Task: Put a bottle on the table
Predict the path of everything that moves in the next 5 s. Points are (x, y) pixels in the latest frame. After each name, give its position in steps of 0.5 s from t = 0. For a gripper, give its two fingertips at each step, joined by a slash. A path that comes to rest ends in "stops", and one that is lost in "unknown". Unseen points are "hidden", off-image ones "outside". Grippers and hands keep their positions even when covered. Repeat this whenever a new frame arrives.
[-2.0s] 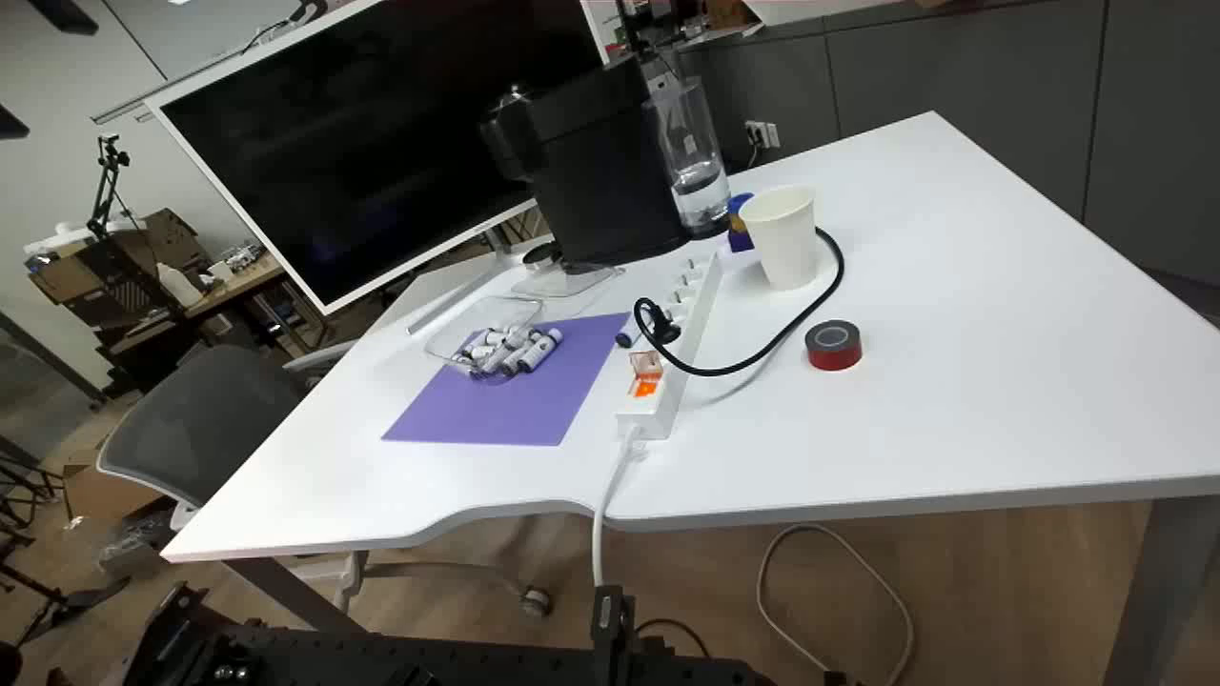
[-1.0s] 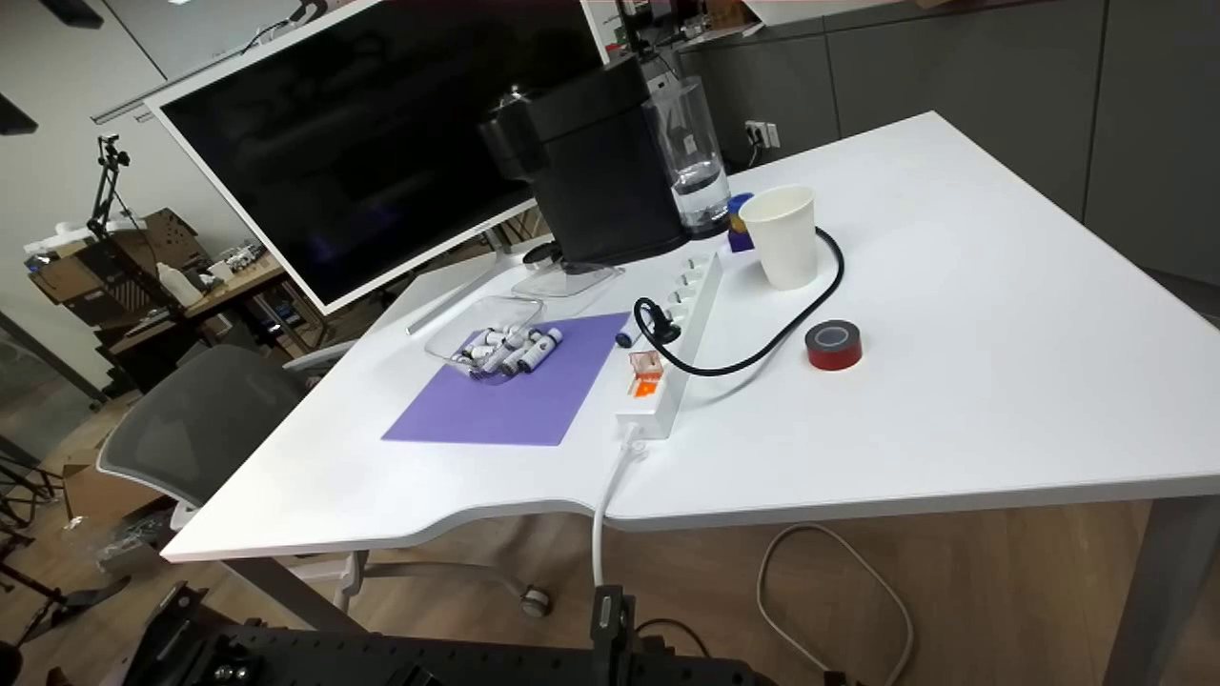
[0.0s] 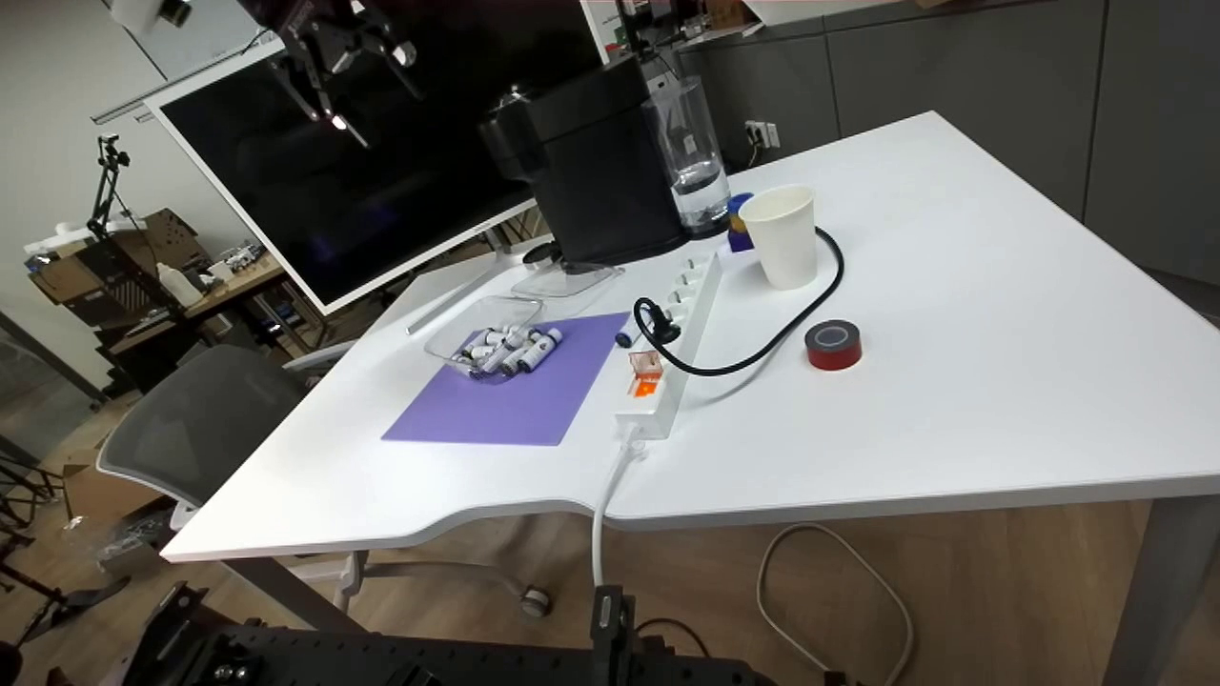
gripper: (426, 94)/(379, 140) (445, 148)/(399, 177) (454, 182)/(412, 197) (470, 258)/(433, 255) (464, 289)/(429, 281) (484, 309)/(450, 300) (496, 321)/(461, 313) (498, 327)/(463, 319) (502, 336)/(467, 328) (502, 341)/(468, 330) (504, 348)/(474, 336)

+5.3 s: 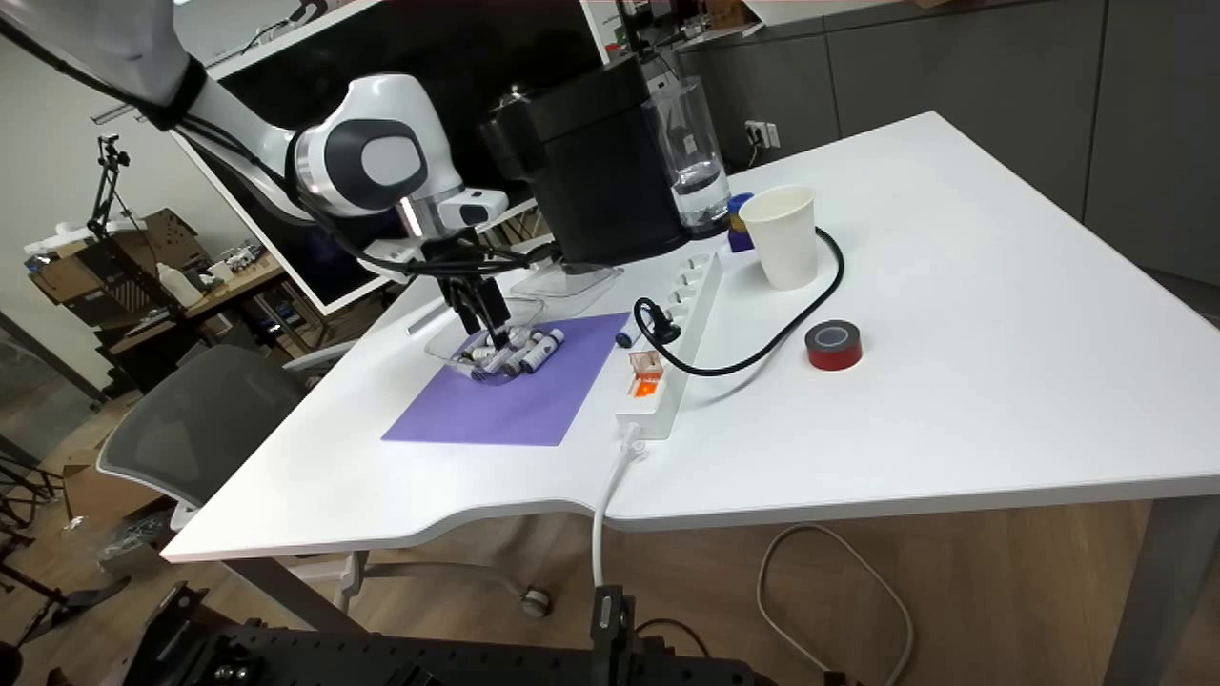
small white bottle: (486, 349) (486, 349) (486, 349) (484, 350) (478, 352) (467, 352) (458, 345) (463, 333) (480, 323) (514, 321) (543, 336)
gripper: (505, 347)/(477, 333) (510, 345)/(484, 331) (513, 345)/(486, 332) (509, 349)/(486, 339) (501, 345)/(491, 341) (487, 336)/(478, 333) (472, 323)/(463, 321) (468, 304)/(460, 301) (493, 290)/(486, 285) (528, 288)/(519, 280) (553, 308)/(544, 300)

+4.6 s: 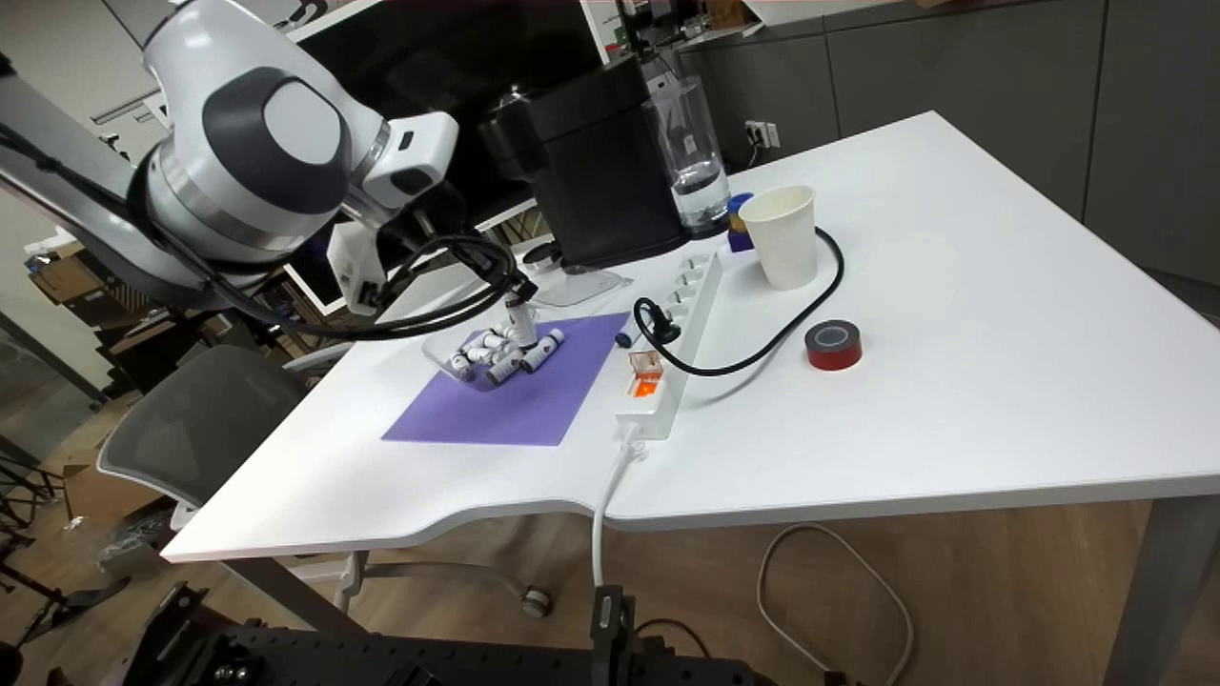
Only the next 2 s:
small white bottle: (520, 320) (550, 339) (597, 341) (616, 349) (616, 349)
gripper: (532, 291)/(524, 283) (561, 310)/(552, 302) (588, 297)/(578, 291) (573, 282)/(552, 273) (528, 305)/(496, 289)

